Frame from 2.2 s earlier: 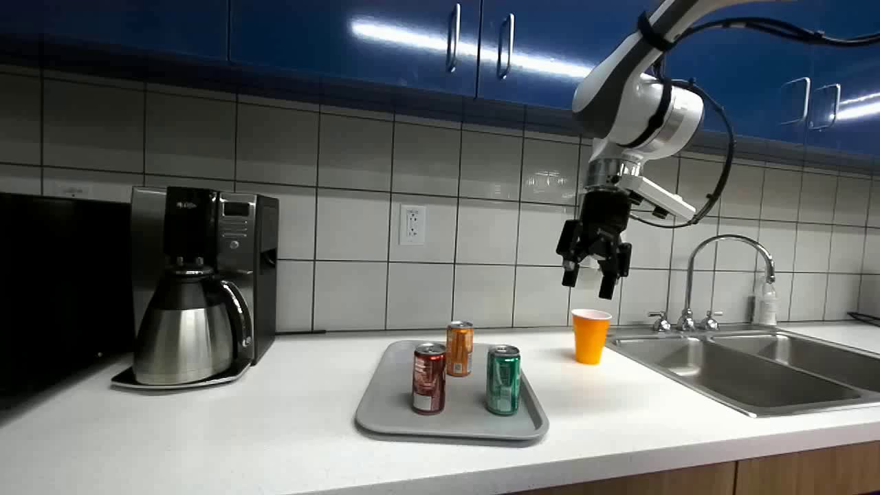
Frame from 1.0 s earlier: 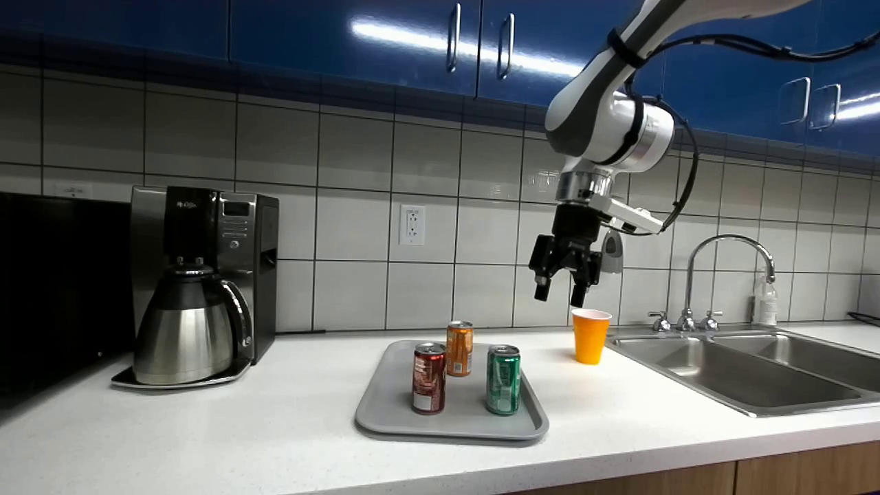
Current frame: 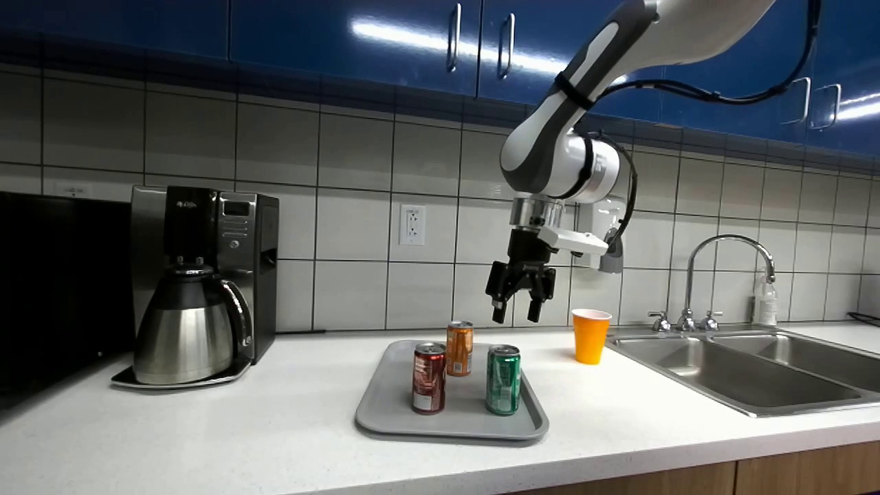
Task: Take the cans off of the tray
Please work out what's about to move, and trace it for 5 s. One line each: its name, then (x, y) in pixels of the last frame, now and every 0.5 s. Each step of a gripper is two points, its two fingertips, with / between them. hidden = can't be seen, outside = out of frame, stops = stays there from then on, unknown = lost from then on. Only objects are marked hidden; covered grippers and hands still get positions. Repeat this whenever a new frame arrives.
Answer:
orange can: (459, 349) (459, 349) (459, 349) (459, 349) (459, 349) (459, 349) (459, 349) (465, 342) (477, 333) (501, 327) (532, 329)
gripper: (530, 321)/(500, 323) (512, 325)/(483, 329) (498, 331)/(471, 337) (485, 338)/(460, 346) (475, 340)/(450, 349) (471, 340)/(448, 348) (468, 344)/(451, 350) (471, 340)/(454, 346) (485, 330)/(466, 335) (510, 324)/(490, 329) (541, 325)/(521, 330)

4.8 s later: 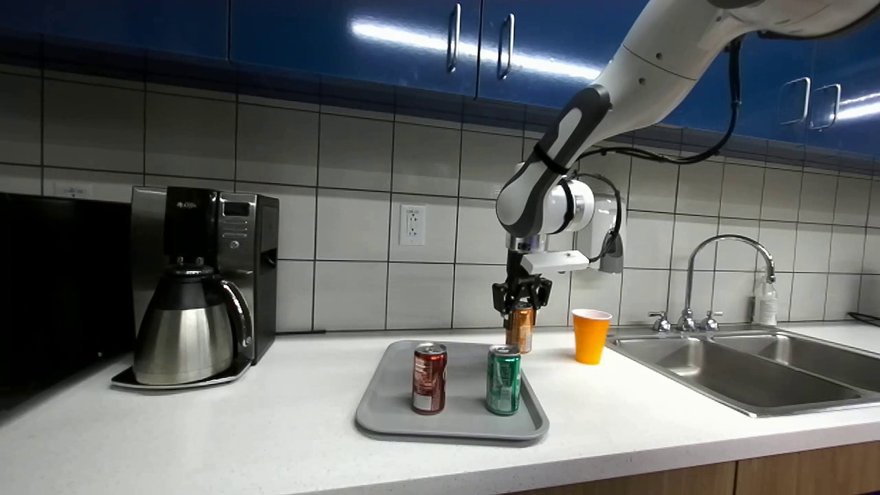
orange can: (518, 326) (544, 333) (563, 340) (577, 349) stops
gripper: (528, 324)/(508, 329) (557, 330)/(536, 334) (574, 337)/(553, 342) (588, 345)/(566, 349) (592, 346)/(566, 350) (588, 329)/(555, 333) (585, 313)/(552, 317) (576, 295)/(543, 300) (558, 287)/(526, 293) (528, 292)/(495, 297) (524, 306)/(490, 312)

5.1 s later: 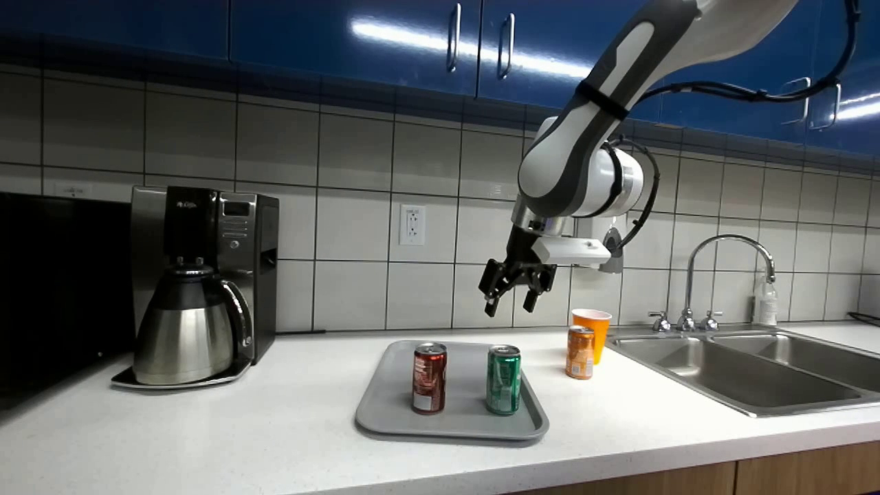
green can: (503, 380) (503, 380) (503, 380) (503, 380) (503, 380) (503, 380) (503, 380) (502, 376) (501, 373) (504, 368) (522, 361)
gripper: (525, 309)/(491, 315) (528, 322)/(495, 330) (529, 335)/(498, 345) (529, 351)/(500, 363) (528, 357)/(500, 370) (522, 360)/(494, 373) (517, 363)/(489, 375) (511, 368)/(488, 378) (508, 370)/(490, 378) (507, 357)/(488, 364) (521, 345)/(502, 352)

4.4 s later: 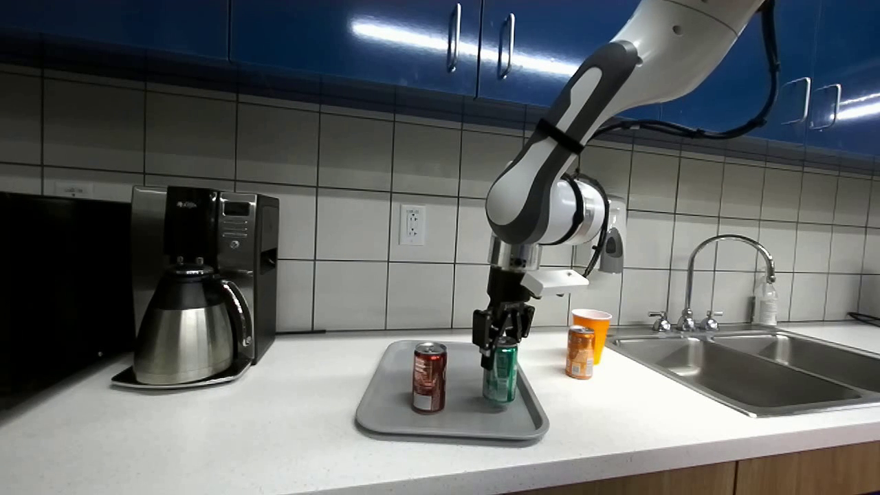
green can: (500, 370) (518, 362) (536, 355) (556, 354) (579, 358) (589, 362) (596, 367) (601, 370) (600, 376) stops
gripper: (507, 360)/(488, 368) (516, 346)/(497, 353) (540, 344)/(520, 350) (566, 345)/(546, 352) (588, 350)/(566, 356) (605, 355)/(581, 360) (611, 360)/(586, 364) (611, 364)/(585, 366) (611, 367)/(585, 369) (617, 364)/(579, 366) (609, 348)/(571, 350)

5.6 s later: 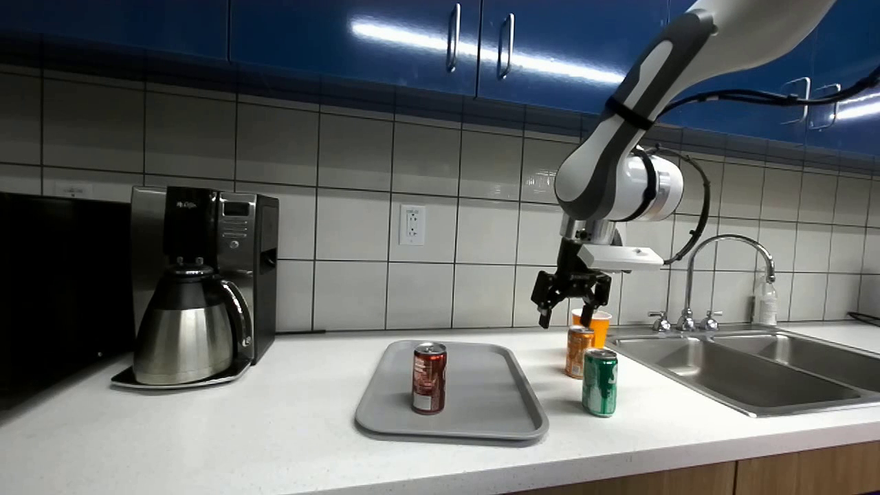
gripper: (582, 324)/(546, 327) (547, 315)/(512, 319) (514, 315)/(483, 321) (499, 316)/(471, 324) (488, 324)/(463, 334) (477, 337)/(454, 350) (467, 353)/(445, 367) (456, 359)/(436, 374) (447, 361)/(427, 377) (439, 361)/(419, 377) (434, 363)/(417, 377)

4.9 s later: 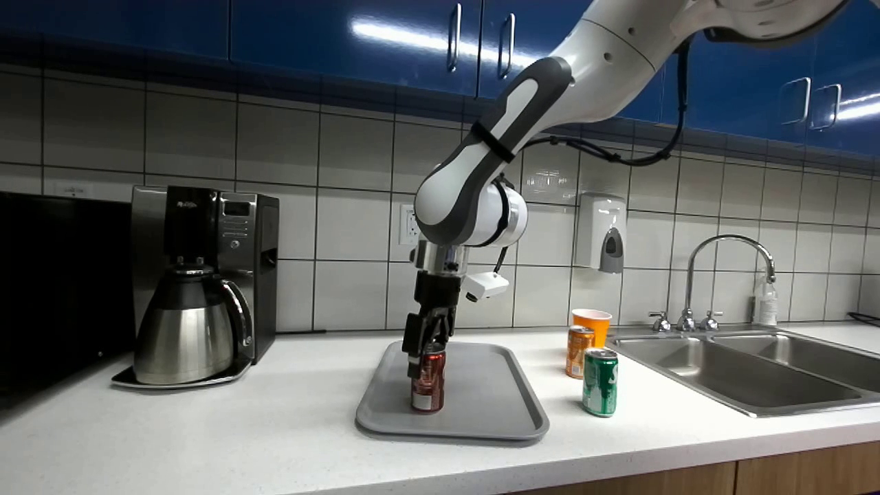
red can: (429, 378) (428, 378) (425, 375) (418, 364) (408, 358) (395, 361) (381, 362) (367, 363) (355, 366) (345, 373) (335, 379)
gripper: (435, 362)/(416, 377) (433, 366)/(420, 377) (429, 363)/(417, 374) (423, 353)/(411, 364) (414, 346)/(402, 358) (398, 348)/(386, 362) (385, 344)/(373, 358) (373, 343)/(360, 357) (359, 351)/(347, 366) (347, 358)/(336, 374) (336, 362)/(327, 379)

